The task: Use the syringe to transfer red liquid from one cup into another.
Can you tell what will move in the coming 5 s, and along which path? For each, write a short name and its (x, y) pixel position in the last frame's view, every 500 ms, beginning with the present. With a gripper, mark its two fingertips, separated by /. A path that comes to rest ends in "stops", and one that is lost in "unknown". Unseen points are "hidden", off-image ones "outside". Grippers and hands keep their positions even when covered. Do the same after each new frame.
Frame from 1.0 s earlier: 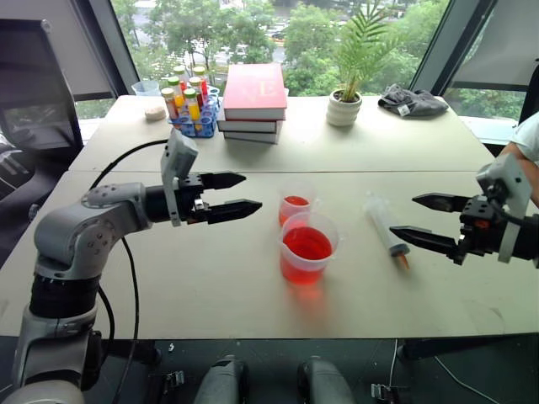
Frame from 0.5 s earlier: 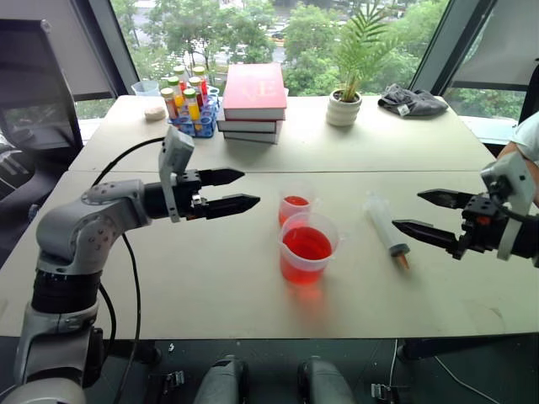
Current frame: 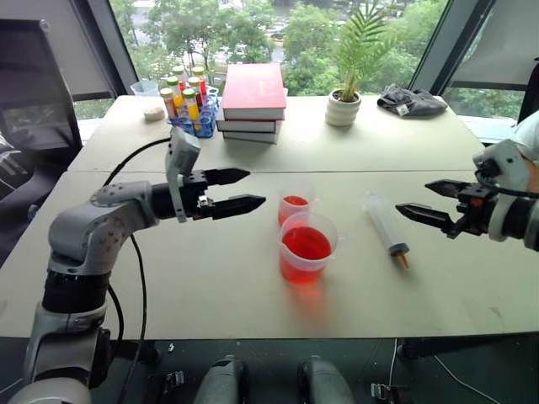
clear plastic syringe: (387, 228) (387, 228) (390, 225) (367, 195) (329, 162) (312, 202) (312, 205) (313, 206) (318, 202) (317, 198) (315, 195)
left gripper: (251, 173)/(266, 199) (264, 173)/(279, 200) (259, 173)/(277, 200) (263, 158)/(279, 184) (270, 137)/(284, 165) (306, 139)/(316, 170) (302, 141)/(311, 172) (313, 142)/(321, 167) (326, 151)/(328, 155) (325, 143)/(327, 147) (323, 139)/(325, 142)
right gripper: (424, 185)/(395, 206) (390, 207)/(371, 212) (379, 213)/(367, 219) (362, 185)/(344, 191) (339, 152)/(309, 161) (320, 186)/(295, 198) (319, 189)/(295, 201) (321, 190)/(296, 203) (325, 188)/(300, 199) stops

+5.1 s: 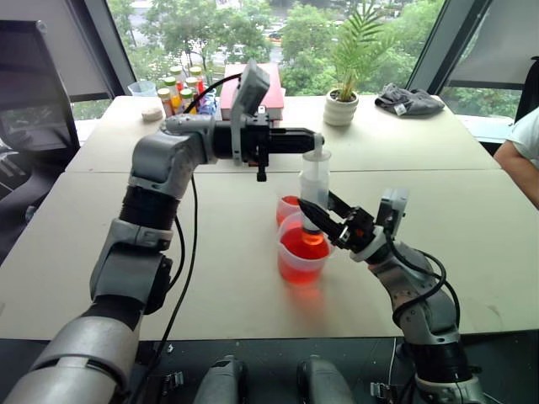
clear plastic syringe: (315, 194) (311, 180) (318, 141) (304, 136) (302, 146) (303, 153) (304, 151) (300, 153) (293, 151) (390, 122) (389, 190)
left gripper: (323, 138)/(325, 141) (295, 118)/(304, 144) (258, 129)/(272, 157) (272, 120)/(287, 146) (299, 109)/(308, 124) (316, 104)/(319, 108) (317, 103)/(320, 107) (311, 109)/(316, 116) (291, 95)/(309, 119) (249, 134)/(268, 157) (256, 151)/(274, 175)
right gripper: (323, 187)/(297, 199) (320, 173)/(293, 185) (327, 137)/(297, 147) (313, 132)/(288, 139) (310, 141)/(286, 149) (311, 145)/(286, 154) (313, 138)/(288, 148) (310, 139)/(284, 149) (303, 137)/(276, 146) (387, 108)/(373, 114) (387, 177)/(368, 182)

